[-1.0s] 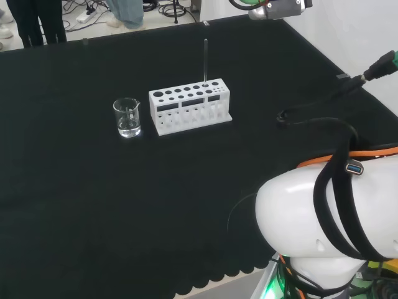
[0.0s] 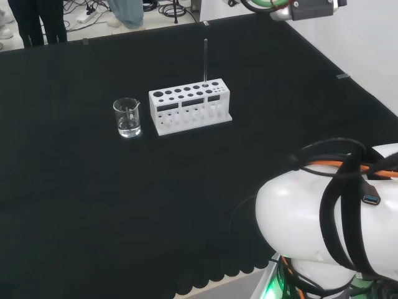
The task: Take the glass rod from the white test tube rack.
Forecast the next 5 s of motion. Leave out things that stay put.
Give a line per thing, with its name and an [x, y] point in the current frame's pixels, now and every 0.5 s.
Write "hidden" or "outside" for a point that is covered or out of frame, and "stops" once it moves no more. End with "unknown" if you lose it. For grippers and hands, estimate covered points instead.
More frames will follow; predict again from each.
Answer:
robot's hand: outside outside outside outside outside outside [179, 5] [177, 13] [178, 22] [181, 34] [193, 43]

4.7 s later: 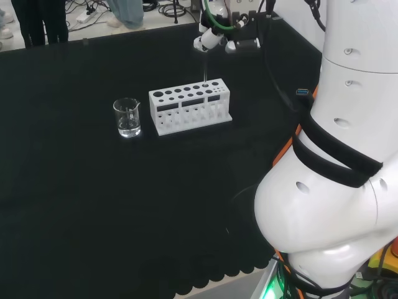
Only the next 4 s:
clear glass rod: [206, 75] [206, 75] [206, 75] [206, 75] [206, 75] [205, 69] [204, 61] [204, 50] [204, 37]
robot's hand: [184, 38] [192, 46] [191, 50] [189, 52] [186, 53] [188, 49] [184, 35] [187, 34] [188, 14]

